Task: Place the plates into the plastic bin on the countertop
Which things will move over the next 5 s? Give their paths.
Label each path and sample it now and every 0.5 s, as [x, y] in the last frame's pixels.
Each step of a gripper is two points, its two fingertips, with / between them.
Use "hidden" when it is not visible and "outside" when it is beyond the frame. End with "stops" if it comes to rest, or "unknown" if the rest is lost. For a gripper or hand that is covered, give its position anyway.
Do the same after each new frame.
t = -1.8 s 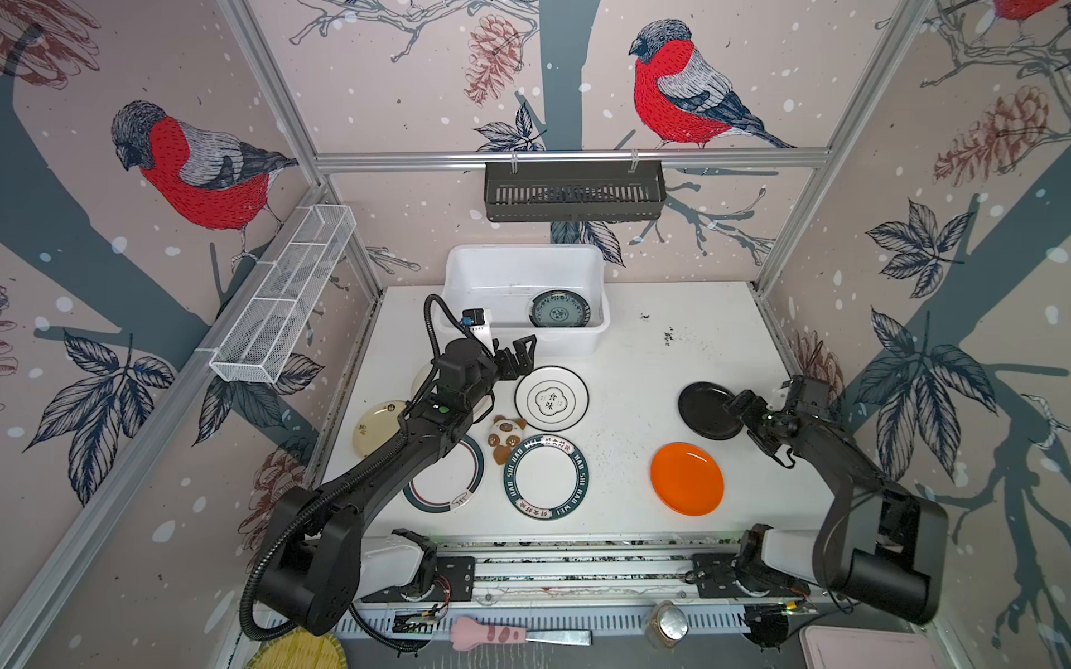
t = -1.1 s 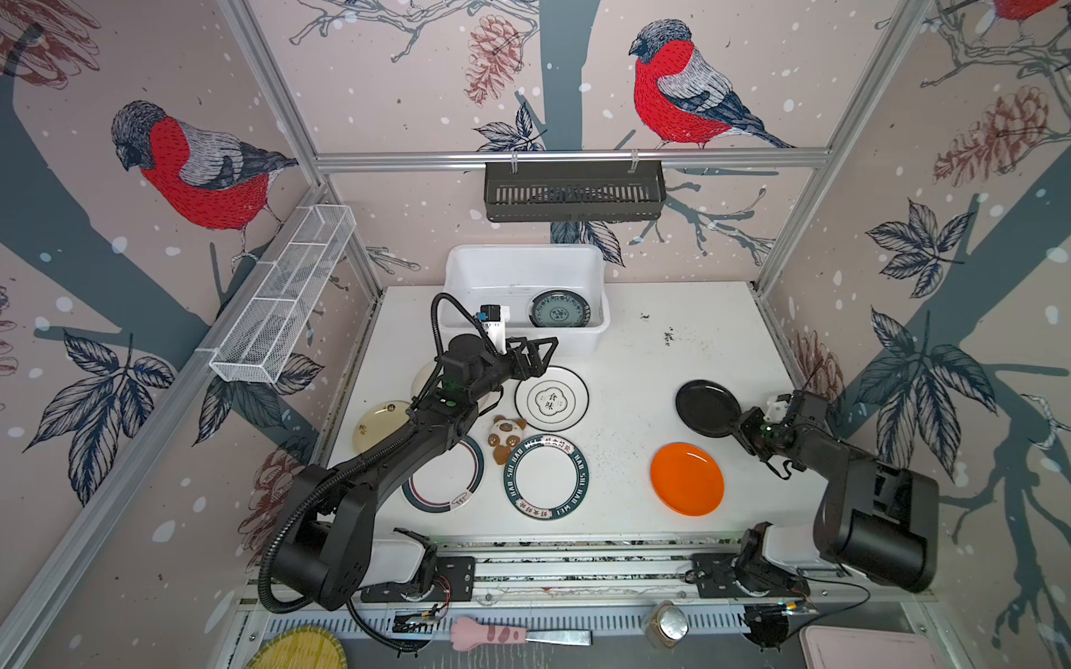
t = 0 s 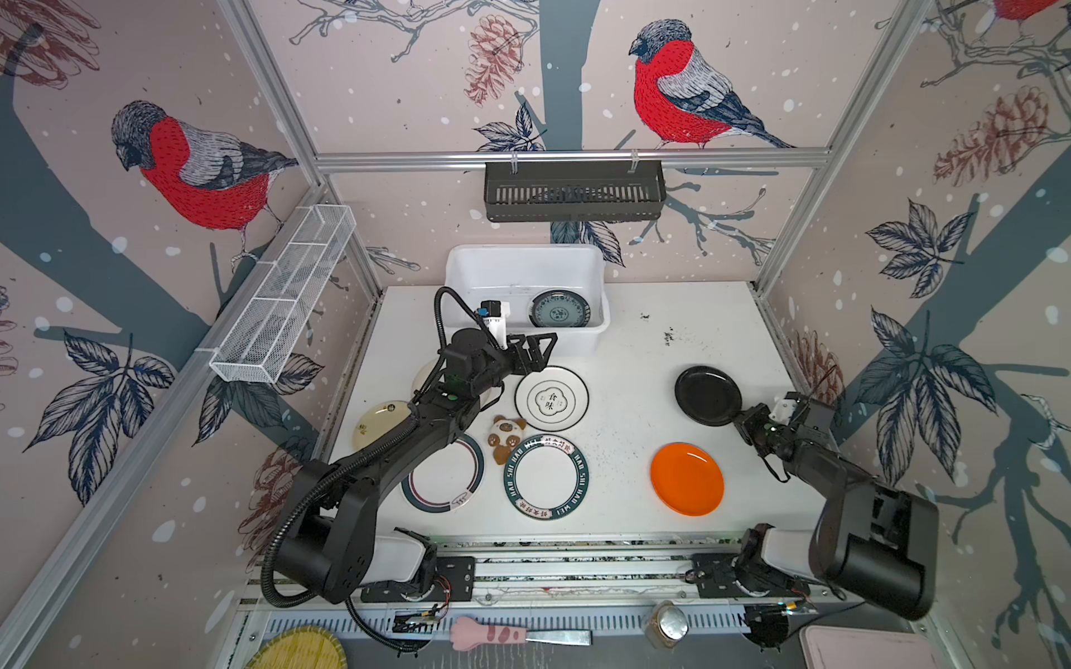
black plate: [708, 395] [694, 358] [659, 343] [643, 344] [639, 345] [637, 345] [634, 338] [604, 308] [571, 285] [553, 294] [551, 303]
robot's left gripper: [526, 337]/[556, 336] [542, 337]/[571, 337] [577, 342]/[595, 343] [598, 338]/[611, 341] [608, 340]/[609, 340] [608, 340]/[609, 340] [605, 330]/[607, 330] [589, 297]/[591, 298] [548, 279]/[550, 279] [530, 285]/[532, 285] [537, 301]/[539, 301]
robot's right gripper: [730, 414]/[731, 416] [726, 375]/[727, 377] [685, 351]/[687, 352] [671, 353]/[672, 354] [664, 354]/[665, 354] [657, 348]/[672, 353] [657, 345]/[685, 354] [661, 348]/[692, 355] [671, 345]/[703, 352] [680, 344]/[713, 352] [682, 344]/[714, 354]

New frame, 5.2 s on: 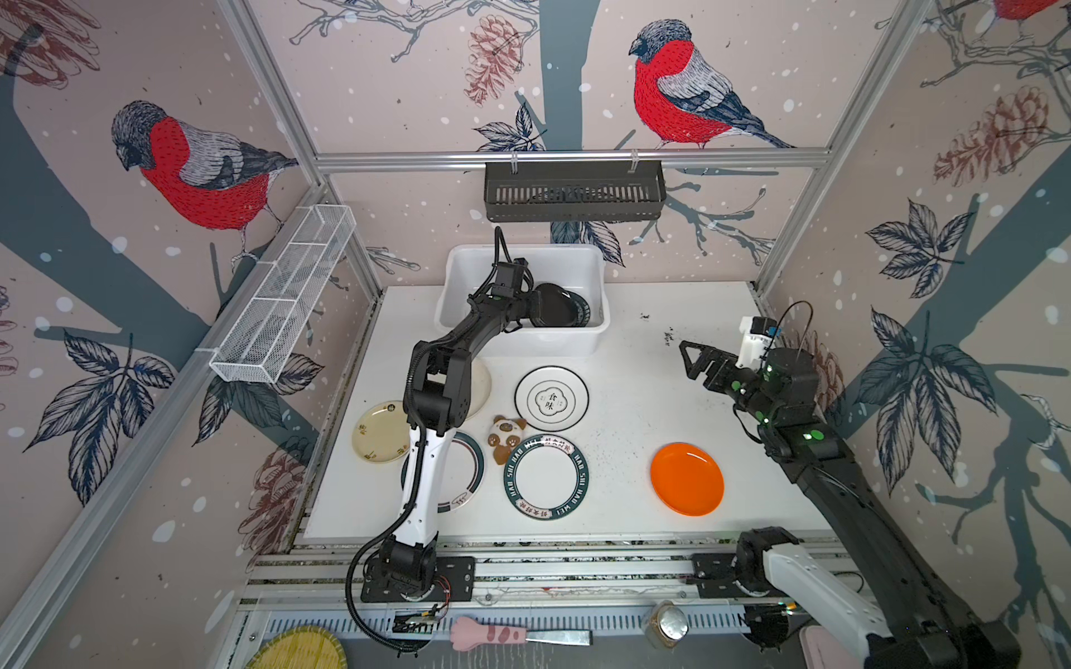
robot's left gripper: [534, 303]/[542, 303] [523, 307]/[554, 306] [519, 299]/[551, 297] [523, 302]/[557, 302] [506, 326]/[544, 327] [507, 345]/[543, 346] [515, 346]/[549, 346] stops
robot's right gripper: [682, 344]/[715, 354] [684, 345]/[716, 358] [701, 362]/[730, 382] [696, 379]/[722, 403] [703, 390]/[731, 415] [691, 421]/[722, 445] [678, 438]/[716, 460] [687, 444]/[728, 468] [689, 458]/[729, 482] [696, 457]/[723, 474] [700, 456]/[715, 467]

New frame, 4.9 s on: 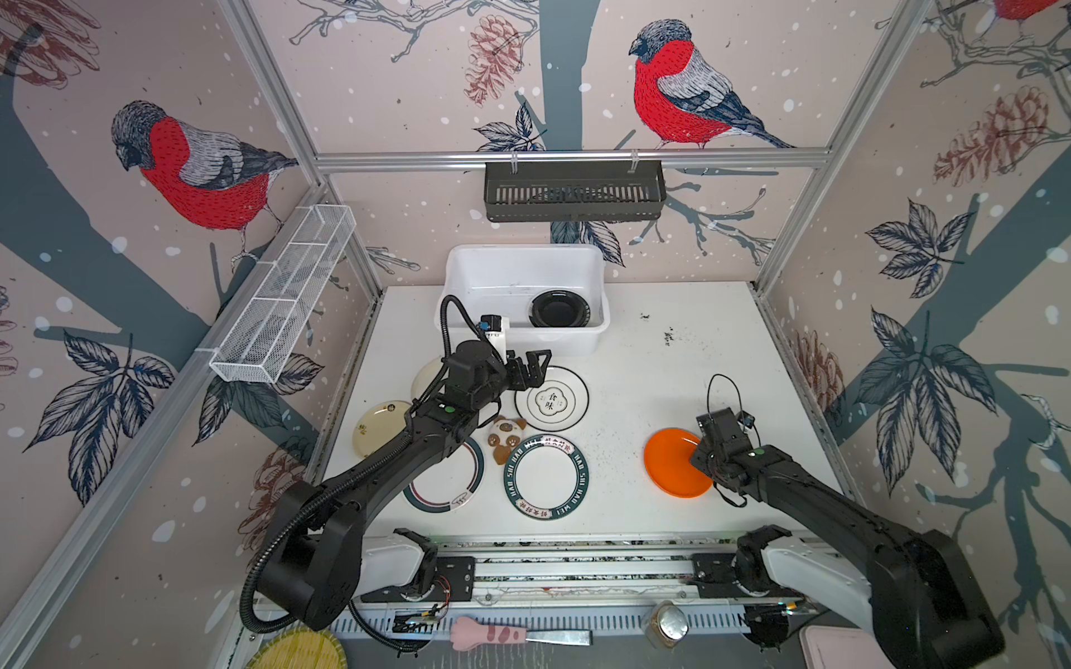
orange plate: [679, 462] [673, 452] [669, 437] [669, 429] [663, 407] [655, 375] [632, 358] [619, 357] [616, 359] [604, 331] [585, 307]
robot's left gripper: [516, 353]/[550, 353] [517, 355]/[551, 355] [520, 355]/[554, 355] [525, 357]/[559, 358] [529, 357]/[563, 358] [545, 356]/[571, 356] [574, 358]/[587, 358] [585, 358]/[587, 358] [581, 353]/[583, 353] [576, 337]/[578, 337] [540, 278]/[542, 278]
robot's right gripper: [700, 456]/[715, 467] [700, 457]/[706, 463] [697, 455]/[699, 457] [697, 450]/[699, 452] [692, 422]/[693, 424] [684, 386]/[685, 388] [662, 364]/[663, 365] [648, 363]/[649, 364] [642, 363]/[644, 364] [633, 353]/[661, 365] [653, 352]/[686, 363]

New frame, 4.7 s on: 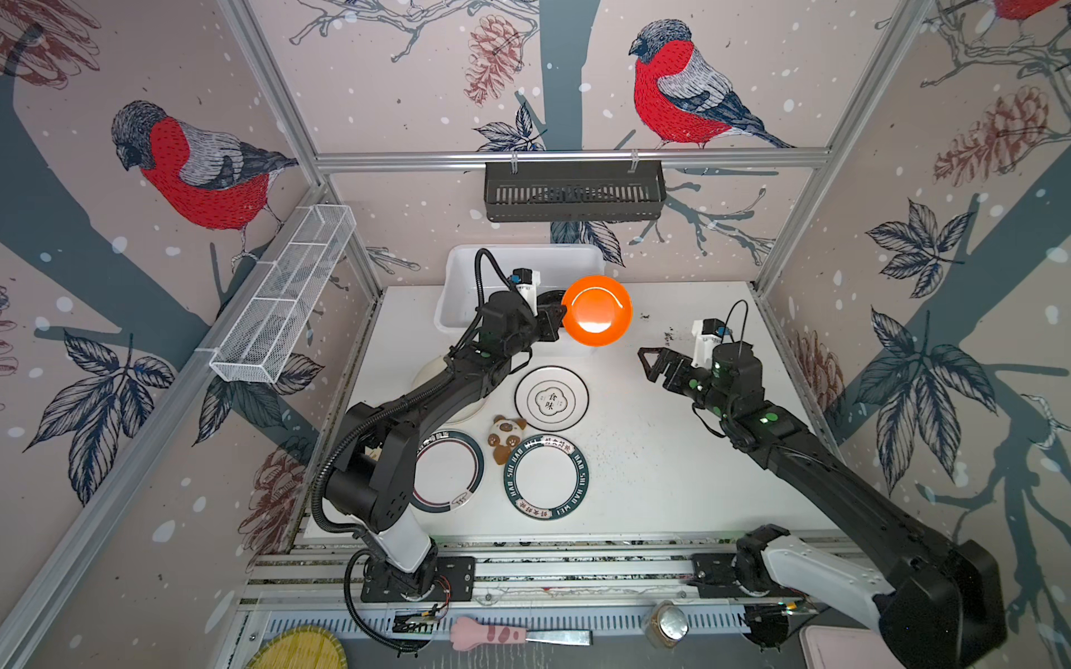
orange plate: [596, 311] [578, 305] [559, 299] [558, 302] stops
robot's left gripper: [564, 308]/[566, 308] [531, 281]/[533, 281] [531, 293]/[533, 292] [537, 299]/[539, 298] [525, 302]/[554, 296] [520, 290]/[551, 285] [496, 312]/[532, 308] [469, 360]/[507, 353] [460, 394]/[496, 386] [470, 418]/[502, 409] [472, 416]/[503, 407]
robot's right gripper: [641, 351]/[671, 362] [659, 350]/[692, 363] [660, 350]/[693, 364] [655, 349]/[686, 366] [654, 350]/[685, 367] [665, 350]/[696, 366] [654, 360]/[682, 373] [608, 393]/[635, 400] [591, 438]/[618, 437] [590, 463]/[607, 460] [585, 470]/[594, 468]

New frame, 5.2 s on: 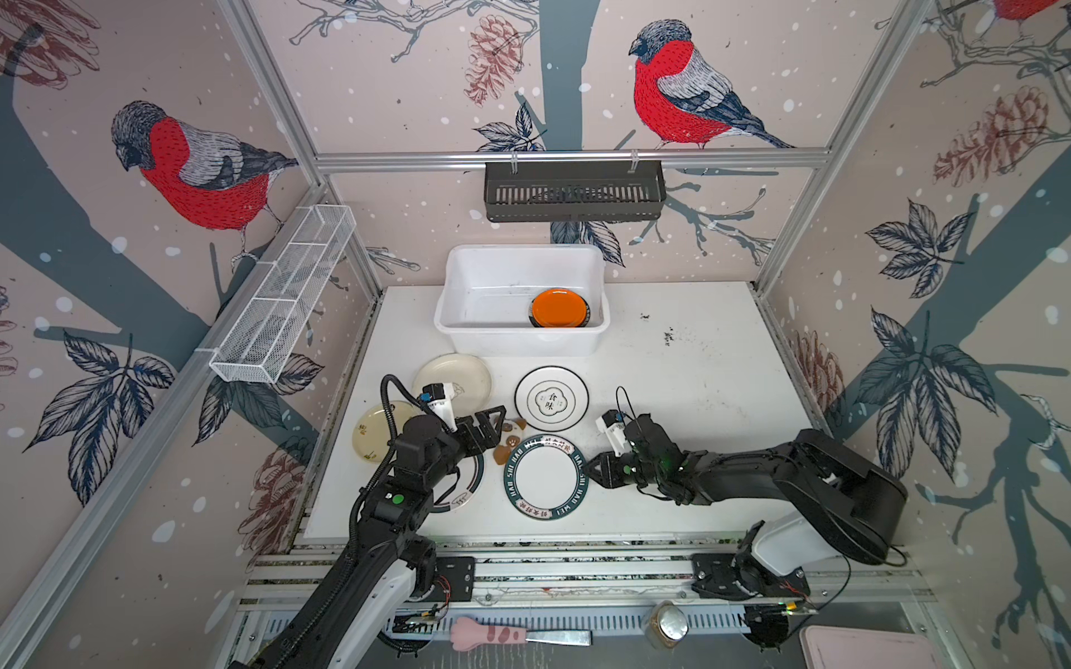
white plate with lettered green rim: [546, 477] [546, 477] [552, 472] [561, 464] [581, 440] [591, 416] [584, 407] [587, 403] [590, 383] [576, 322] [565, 291]
robot's left gripper: [473, 418]/[503, 409] [474, 418]/[504, 409] [472, 418]/[503, 410] [470, 418]/[502, 410] [477, 418]/[508, 412] [499, 412]/[523, 410] [541, 406]/[556, 406] [558, 396]/[561, 396] [564, 374]/[566, 374] [547, 313]/[549, 313] [541, 285]/[542, 284]
robot's right gripper: [581, 470]/[588, 469] [578, 468]/[583, 467] [577, 461]/[579, 461] [596, 450]/[598, 450] [619, 434]/[621, 434] [629, 410]/[630, 410] [621, 397]/[623, 397] [626, 400]/[627, 400] [621, 388]/[644, 391] [655, 355]/[687, 362] [669, 354]/[702, 362]

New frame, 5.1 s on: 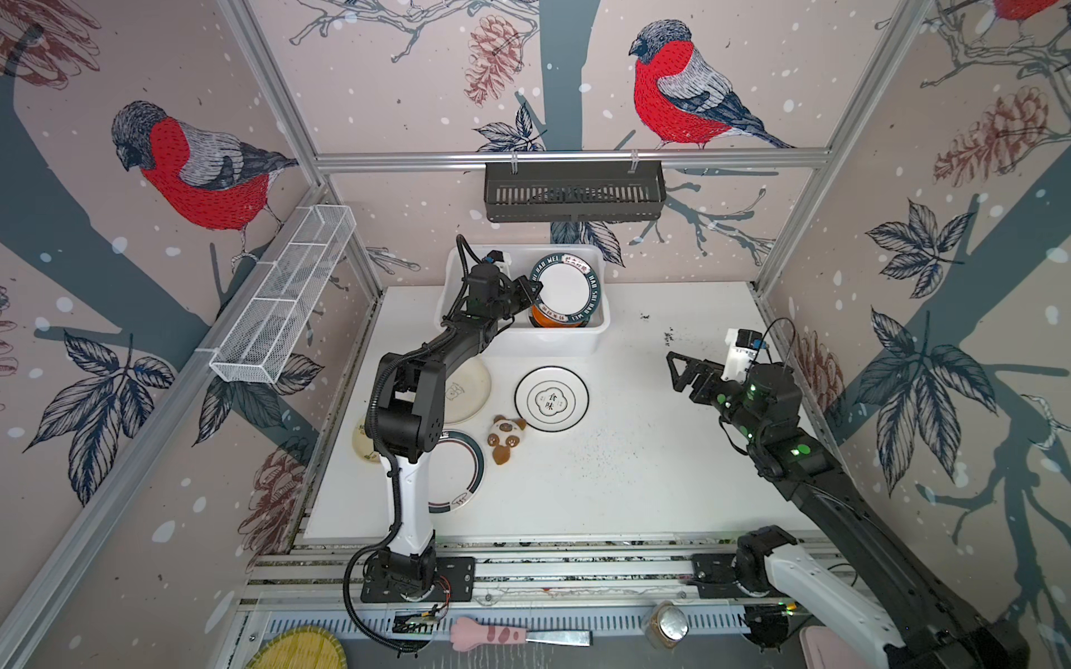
robot's left gripper: [540, 284]/[542, 283] [537, 293]/[539, 293] [532, 302]/[540, 299] [524, 302]/[554, 295] [522, 293]/[555, 288] [499, 300]/[536, 296] [475, 325]/[514, 320] [477, 373]/[512, 369] [483, 390]/[515, 386] stops
robot's right gripper: [669, 354]/[703, 362] [673, 354]/[706, 363] [674, 355]/[707, 365] [677, 356]/[709, 368] [669, 362]/[699, 373] [657, 376]/[681, 387] [632, 378]/[654, 386] [597, 394]/[620, 399] [582, 397]/[601, 404] [579, 405]/[591, 411] [579, 402]/[583, 405]

